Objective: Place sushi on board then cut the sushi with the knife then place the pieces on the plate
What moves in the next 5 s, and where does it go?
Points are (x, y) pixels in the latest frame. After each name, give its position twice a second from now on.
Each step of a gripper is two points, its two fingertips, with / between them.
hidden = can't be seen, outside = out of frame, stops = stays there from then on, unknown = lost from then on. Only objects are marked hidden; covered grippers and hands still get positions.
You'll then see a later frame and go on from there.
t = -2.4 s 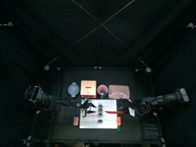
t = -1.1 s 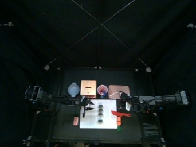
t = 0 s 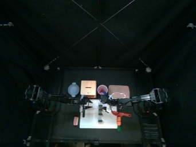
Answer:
dark sushi piece: (100, 106) (100, 106) (100, 106) (101, 105) (107, 101) (113, 96) stops
robot's right gripper: (104, 110)/(106, 104) (102, 110)/(104, 103) (102, 109)/(103, 103) (102, 107)/(103, 103) (107, 106)/(108, 102) (115, 97)/(116, 94) (115, 94)/(118, 90) (113, 103)/(115, 98) (104, 113)/(105, 107) (102, 113)/(103, 107) (103, 112)/(103, 108)

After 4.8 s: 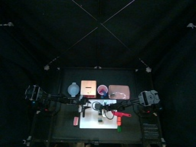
dark sushi piece: (100, 110) (106, 108) hidden hidden hidden (118, 96) stops
dark sushi piece: (100, 114) (100, 114) (100, 114) (100, 114) (100, 114) (100, 114) (100, 114) (105, 110) (113, 103) (116, 99) (120, 94)
robot's right gripper: (103, 113)/(103, 108) (107, 110)/(108, 106) (118, 98)/(120, 95) (120, 96)/(124, 91) (113, 106)/(116, 101) (105, 117)/(106, 111) (102, 118)/(103, 112) (105, 114)/(106, 111) (118, 101)/(120, 98) (124, 93)/(126, 91) (124, 93)/(127, 90)

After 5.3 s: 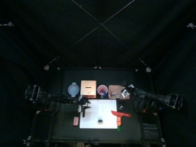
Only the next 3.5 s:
dark sushi piece: (100, 121) (100, 121) (100, 121) (100, 121) (100, 121) (101, 120) (107, 110) (114, 93)
robot's right gripper: (124, 93)/(127, 90) (123, 94)/(128, 90) (115, 105)/(118, 100) (105, 122)/(106, 114) (102, 125)/(103, 117) (102, 123)/(102, 119) (109, 113)/(110, 109) (116, 94)/(118, 91)

